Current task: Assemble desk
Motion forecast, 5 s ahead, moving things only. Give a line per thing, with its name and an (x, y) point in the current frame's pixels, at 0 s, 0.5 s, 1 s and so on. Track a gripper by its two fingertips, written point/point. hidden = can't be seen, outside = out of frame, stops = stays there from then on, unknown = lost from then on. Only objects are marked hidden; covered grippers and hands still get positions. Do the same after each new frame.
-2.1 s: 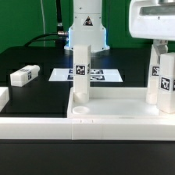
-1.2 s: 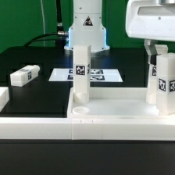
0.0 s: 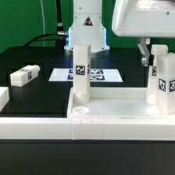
white desk top: (121, 107) (115, 105) (117, 104) (120, 106) (121, 107) (121, 107) (121, 107) (121, 107) (121, 107) (121, 107) (119, 106)
white desk leg: (82, 72) (78, 70) (82, 69) (81, 71) (82, 72) (82, 72) (82, 72) (82, 72) (82, 72) (81, 72) (80, 71)
white desk leg: (157, 73) (153, 73) (156, 73) (157, 73) (157, 73) (157, 74) (157, 74) (157, 74) (157, 74) (157, 74) (155, 74)
gripper: (153, 64)/outside (163, 64)/outside (161, 63)/outside (158, 65)/outside (161, 65)/(173, 66) (163, 64)/(172, 67) (158, 62)/outside (156, 63)/outside (157, 65)/outside (155, 66)/outside (164, 67)/outside

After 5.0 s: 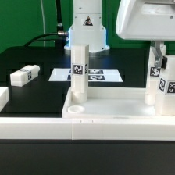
white desk top: (119, 106) (119, 106) (120, 106) (120, 106) (119, 106) (119, 106) (119, 106) (119, 106) (119, 105) (119, 104) (116, 103)
white desk leg: (169, 86) (169, 86) (168, 86) (167, 86) (167, 86) (167, 86) (167, 86) (167, 86) (167, 86) (167, 86) (161, 86)
white desk leg: (80, 71) (82, 71) (82, 71) (82, 71) (82, 71) (81, 71) (81, 71) (81, 71) (81, 70) (82, 69) (83, 66)
gripper: (164, 67)/outside (164, 66)/outside (163, 67)/outside (165, 66)/outside (166, 66)/outside (158, 66)/outside (155, 66)/outside (154, 67)/outside (157, 68)/outside (163, 68)/outside (154, 67)/(172, 69)

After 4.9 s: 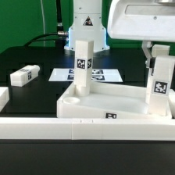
white desk top: (116, 103) (114, 103) (112, 103) stops
white desk leg: (161, 86) (158, 85) (155, 85) stops
white desk leg: (157, 73) (155, 73) (153, 72) stops
gripper: (157, 67)/(173, 69) (143, 66)/(160, 69) (136, 60)/(170, 65) (94, 32)/(128, 33) (90, 34)/(124, 35) (32, 42)/(61, 44) (31, 43)/(59, 45) (11, 56)/(34, 60) (7, 58)/(31, 62) outside/(21, 65) (4, 63)/(27, 64)

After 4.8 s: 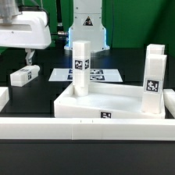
white desk leg: (25, 75) (25, 75) (25, 75) (25, 75) (25, 75) (26, 70) (28, 62) (30, 56) (33, 50) (31, 51) (32, 53)
gripper: (2, 63)/(25, 65) (7, 64)/(30, 64) (7, 68)/(30, 68) (7, 69)/(29, 70) (8, 76)/(30, 77) (12, 77)/(26, 78) (14, 73)/(24, 74) (23, 52)/(34, 52) (22, 52)/(34, 53) (19, 48)/(31, 48) (24, 43)/(37, 44)

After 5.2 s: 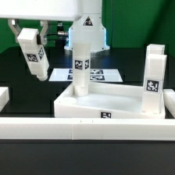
white desk leg: (34, 53) (31, 55) (43, 51) (54, 52) (57, 53) (66, 62) (67, 67) (69, 68) (70, 70) (70, 72) (69, 73)
gripper: (24, 43)/(38, 44) (24, 40)/(38, 42) (34, 35)/(49, 36) (48, 36)/(65, 36) (49, 35)/(66, 36) (59, 45)/(75, 47) (59, 47)/(75, 49) (61, 50)/(77, 52) (62, 51)/(78, 53) (63, 53)/(79, 55) (63, 56)/(78, 58)

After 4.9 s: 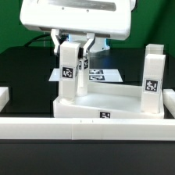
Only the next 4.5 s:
white desk leg: (153, 84) (153, 84) (153, 84) (153, 84) (153, 84) (153, 84) (153, 84) (154, 84) (155, 84) (157, 84)
gripper: (62, 55)/(78, 57) (64, 55)/(80, 58) (56, 54)/(89, 59) (51, 48)/(87, 53) (50, 45)/(86, 50) (58, 56)/(93, 58) (53, 58)/(88, 59) (55, 55)/(83, 56) (61, 56)/(77, 56) (62, 55)/(76, 57)

